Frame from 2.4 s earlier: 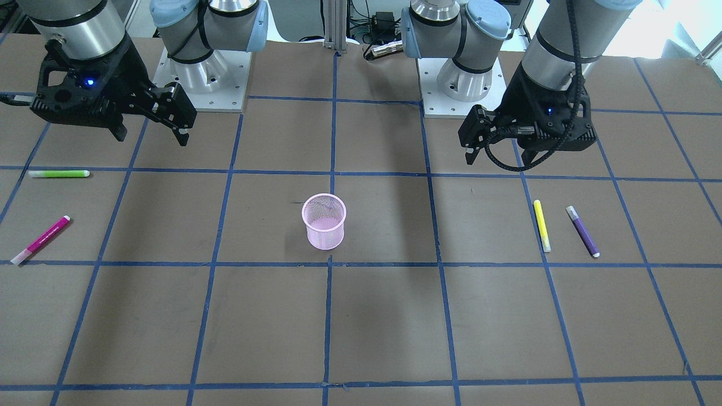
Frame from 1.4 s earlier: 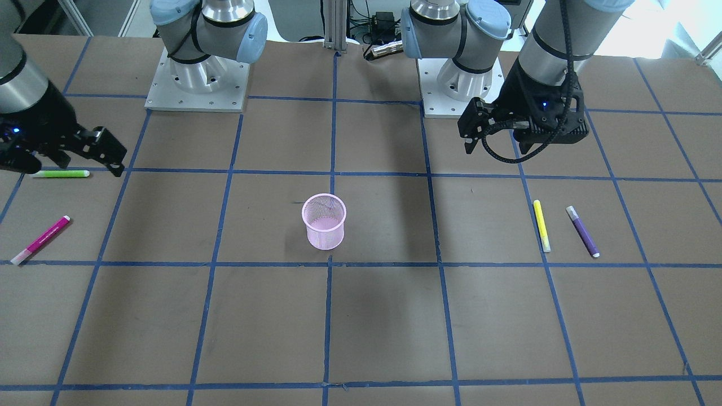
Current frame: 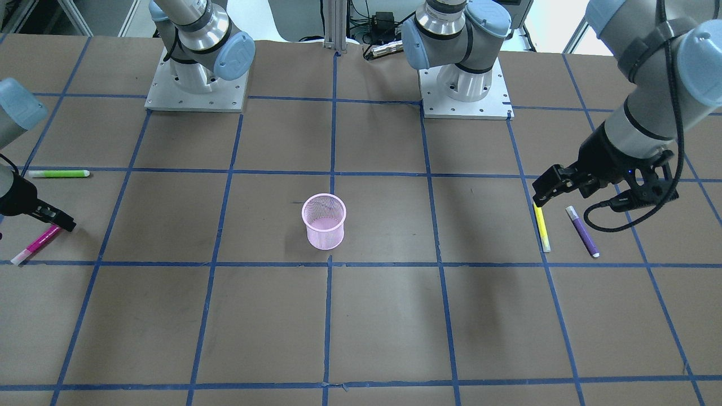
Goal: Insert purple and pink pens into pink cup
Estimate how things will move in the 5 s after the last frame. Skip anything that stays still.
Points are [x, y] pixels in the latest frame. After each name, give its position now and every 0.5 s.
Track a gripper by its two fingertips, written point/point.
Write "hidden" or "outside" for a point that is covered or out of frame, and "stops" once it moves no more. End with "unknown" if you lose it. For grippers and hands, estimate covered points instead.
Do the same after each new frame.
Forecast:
pink pen: [41, 240] [41, 239] [41, 238] [77, 231] [197, 212] [318, 192] [340, 189] [338, 196] [332, 207] [327, 217] [327, 217]
purple pen: [583, 231] [583, 231] [583, 231] [583, 231] [583, 231] [583, 231] [582, 231] [590, 233] [599, 235] [604, 237] [532, 236]
robot's left gripper: [579, 194]/[536, 202] [609, 225]/[569, 231] [629, 235]/[596, 245] [623, 242]/[593, 254] [611, 246]/[584, 257] [599, 251]/[586, 256] [599, 254]/[592, 256] [602, 255]/[596, 257] [628, 259]/[622, 261] [629, 264]/[622, 267] [602, 276]/[593, 279]
robot's right gripper: [72, 228]/[50, 218] [60, 223]/[54, 221] [50, 220]/[44, 217] [109, 218]/[103, 215] [258, 206]/[254, 203] [346, 174]/[342, 170] [359, 171]/[356, 167] [358, 179]/[354, 172] [341, 208]/[325, 183] [259, 236]/[229, 213] [182, 213]/[130, 195]

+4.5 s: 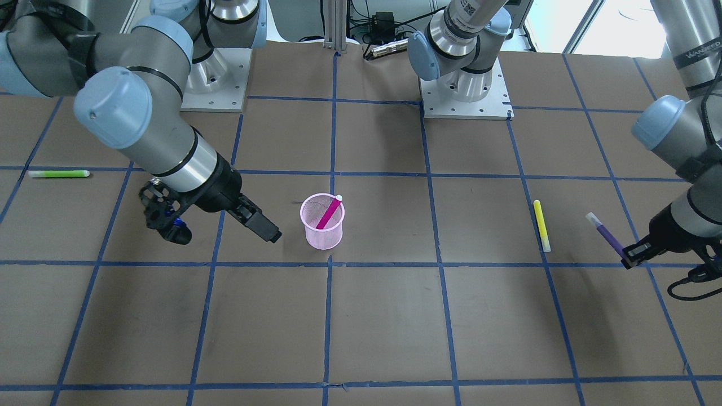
purple pen: [608, 237] [537, 236] [466, 236] [395, 235] [350, 218] [341, 218] [335, 220] [327, 222] [320, 224] stops
robot's left gripper: [630, 264]/[623, 267] [605, 275]/[597, 279] [516, 276]/[506, 280] [411, 255]/[402, 259] [362, 231]/[354, 235] [345, 226]/[336, 230] [342, 231]/[334, 234] [340, 233]/[332, 237] [335, 227]/[324, 232] [340, 216]/[310, 227] [385, 215]/[337, 224]
robot's right gripper: [266, 236]/[236, 212] [184, 216]/[133, 198] [167, 161]/[101, 158] [176, 162]/[113, 162] [177, 170]/[115, 171] stops

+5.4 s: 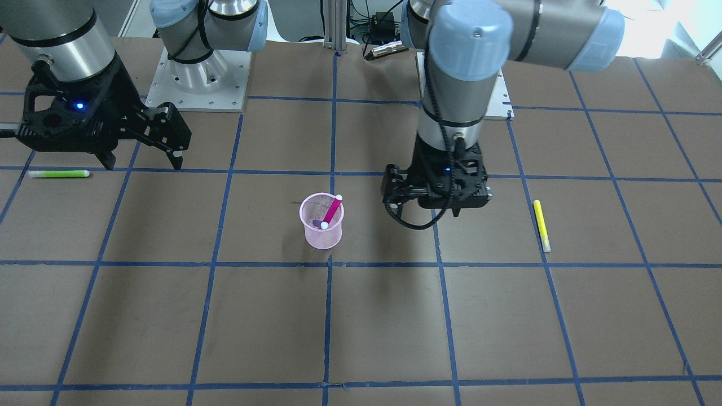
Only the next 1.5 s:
robot's left gripper: [450, 213]/[399, 215] [515, 185]/[464, 187] [526, 158]/[475, 154] [531, 149]/[480, 145]
robot's right gripper: [177, 165]/[115, 164] [177, 155]/[116, 152] stops

